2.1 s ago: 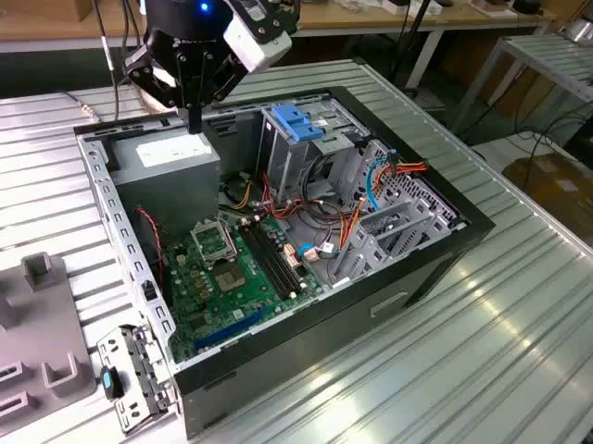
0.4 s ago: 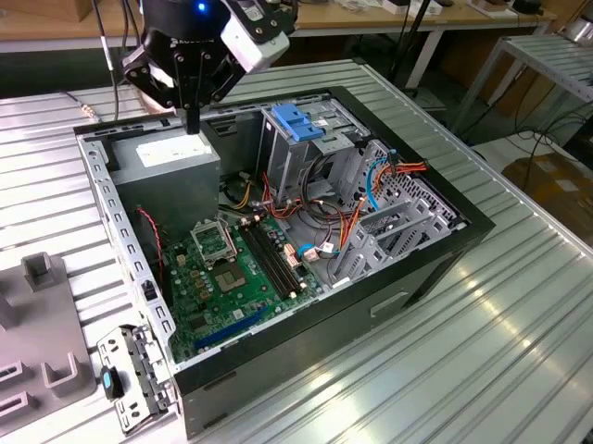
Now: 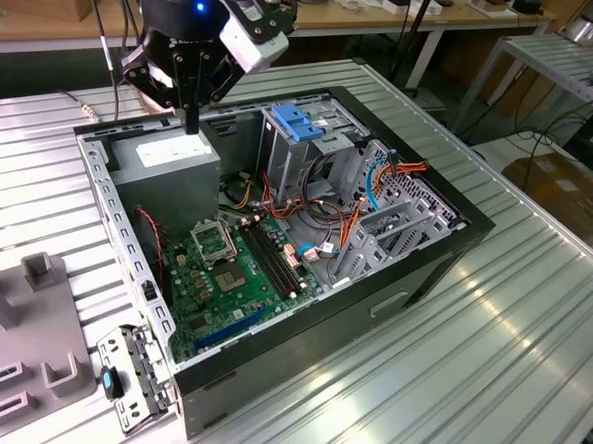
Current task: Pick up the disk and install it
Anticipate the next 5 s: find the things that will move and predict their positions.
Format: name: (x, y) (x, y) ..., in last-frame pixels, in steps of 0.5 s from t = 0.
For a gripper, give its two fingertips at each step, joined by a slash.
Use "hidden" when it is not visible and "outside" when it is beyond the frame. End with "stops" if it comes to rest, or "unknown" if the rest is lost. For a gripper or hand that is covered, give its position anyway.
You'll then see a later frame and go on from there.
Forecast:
gripper: (194, 133)/(193, 133) (192, 133)/(192, 133) (191, 133)/(190, 133) (190, 133)/(189, 133) (188, 134)/(188, 134) (187, 134)/(187, 134) (186, 134)/(185, 134) stops

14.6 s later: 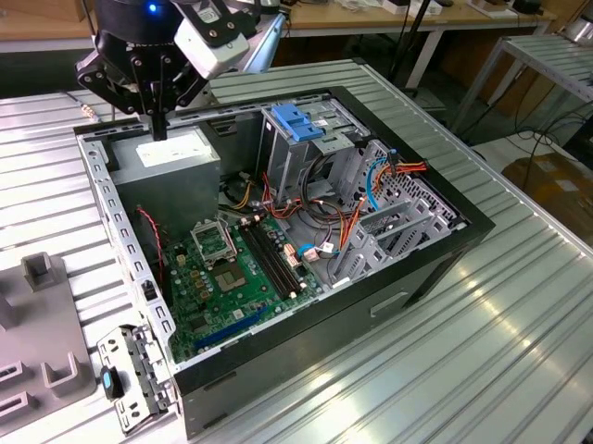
gripper: (162, 139)/(162, 139) (161, 139)/(161, 139) (160, 140)/(159, 140) (158, 140)/(157, 140) (157, 140)/(156, 140) (155, 141)/(154, 141) (146, 142)/(146, 142) (139, 143)/(138, 144) (131, 145)/(131, 145) (124, 146)/(123, 146) (119, 147)/(119, 147)

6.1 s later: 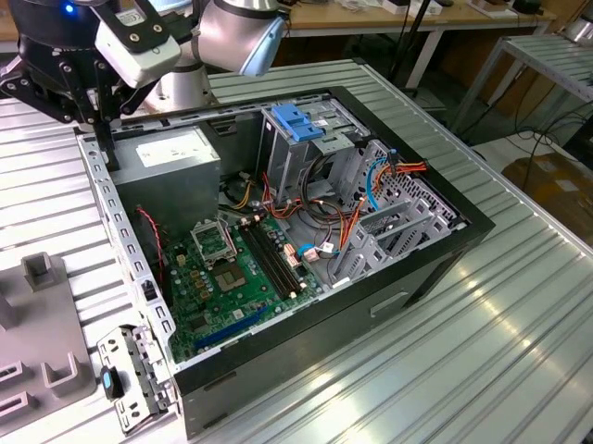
gripper: (108, 150)/(108, 150) (103, 151)/(102, 151) (98, 152)/(98, 152) (92, 153)/(92, 153) (87, 154)/(86, 154) (82, 155)/(81, 155) (77, 156)/(76, 156) (72, 157)/(71, 157) (67, 158)/(66, 158) (62, 159)/(62, 159) (58, 160)/(57, 160)

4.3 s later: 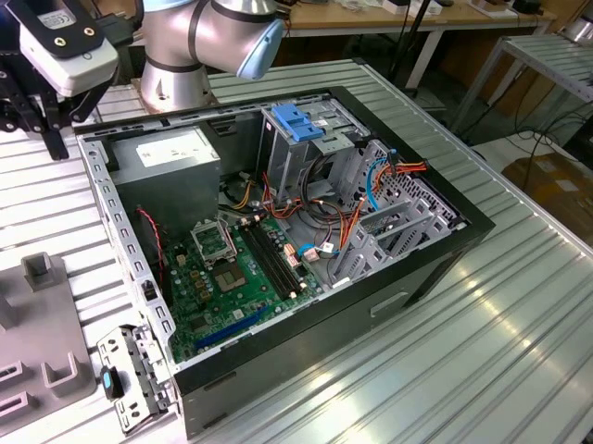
gripper: (64, 159)/(63, 159) (59, 160)/(59, 160) (54, 161)/(54, 161) (49, 162)/(49, 162) (45, 163)/(44, 163) (38, 164)/(37, 164) (32, 165)/(31, 166) (26, 167)/(25, 167) (22, 168)/(21, 168) (12, 169)/(11, 170) outside

